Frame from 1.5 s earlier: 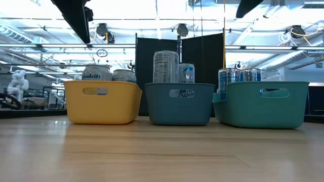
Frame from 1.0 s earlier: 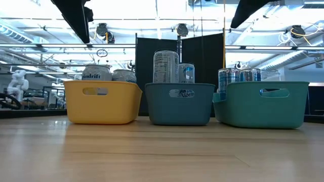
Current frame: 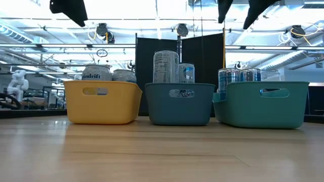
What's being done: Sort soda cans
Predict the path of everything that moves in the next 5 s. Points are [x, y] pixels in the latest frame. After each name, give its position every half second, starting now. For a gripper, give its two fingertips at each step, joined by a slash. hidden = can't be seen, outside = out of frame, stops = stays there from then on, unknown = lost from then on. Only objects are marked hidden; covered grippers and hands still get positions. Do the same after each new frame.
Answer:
blue and white Spindrift can: hidden hidden hidden hidden hidden [211, 59] hidden [127, 0] [115, 31] [128, 67] [131, 85]
robot's left gripper: [85, 26]/[87, 20] [91, 32]/[96, 28] [96, 34]/[103, 30] [95, 35]/[102, 30] [95, 35]/[102, 30] [92, 36]/[98, 32] [84, 34]/[89, 30] [75, 26]/[78, 21] [68, 27]/[71, 23] stops
robot's right gripper: [222, 25]/[245, 29] [228, 45]/[247, 49] [221, 78]/[238, 79] [217, 93]/[233, 93] [221, 102]/[233, 101] [212, 75]/[223, 76] outside/[190, 6] outside [100, 6]/[124, 28] [114, 57]/[140, 67] [117, 82]/[149, 88]

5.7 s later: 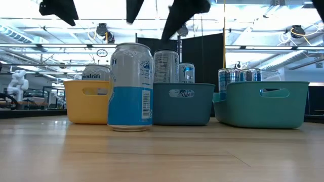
robot's left gripper: [76, 26]/[78, 20] [85, 26]/[88, 16] [116, 3]/outside outside outside [164, 5]/outside [157, 13]/outside [167, 5]/outside outside [144, 35]/[175, 5] [124, 51]/[155, 30]
robot's right gripper: [133, 26]/[164, 43] [179, 1]/[195, 10] outside outside outside stops

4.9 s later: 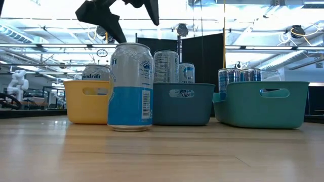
blue and white Spindrift can: [131, 87] [131, 87] [132, 87] [133, 87] [136, 85] [136, 72] [129, 50] [117, 47] [121, 60] [122, 78] [125, 81]
robot's left gripper: [126, 47]/[157, 25] [117, 71]/[149, 56] [120, 77]/[153, 64] [119, 78]/[153, 64] [119, 78]/[152, 64] [121, 67]/[153, 53] [122, 43]/[151, 23] [105, 37]/[129, 27] [112, 47]/[136, 39] [114, 68]/[141, 64] [116, 69]/[142, 65]

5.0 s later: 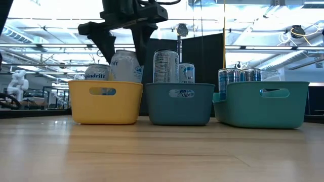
blue and white Spindrift can: [125, 81] [125, 81] [125, 81] [122, 87] [121, 90] stops
robot's left gripper: [116, 69]/[142, 65] [117, 69]/[142, 65] [116, 69]/[142, 65] [115, 68]/[144, 65] [118, 60]/[149, 53] [134, 32]/[159, 14] [139, 23]/outside [146, 12]/outside [123, 54]/[95, 38] [93, 35]/[63, 1] [78, 15]/outside
robot's right gripper: outside outside outside outside outside outside [297, 6]/[297, 7] outside outside outside outside

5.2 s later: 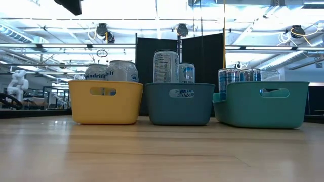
slim silver and blue can: hidden hidden hidden hidden hidden hidden [320, 13] [290, 20] [259, 43] [240, 73] [237, 90]
robot's left gripper: [77, 14]/outside outside outside [91, 1]/outside [91, 1]/outside [91, 1]/outside [91, 1]/outside [91, 1]/outside [95, 1]/outside [95, 9]/outside [93, 12]/outside
robot's right gripper: outside outside outside outside outside outside outside outside [252, 24]/[263, 31] [234, 54]/[247, 58] [230, 75]/[243, 76]

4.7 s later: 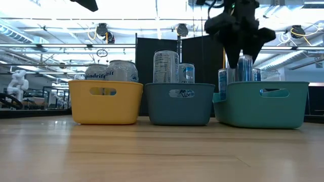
slim silver and blue can: [239, 85] [236, 92] stops
robot's right gripper: [234, 67]/[246, 69] [229, 75]/[243, 77] [229, 68]/[245, 71] [250, 24]/[266, 35] outside outside outside outside outside outside outside

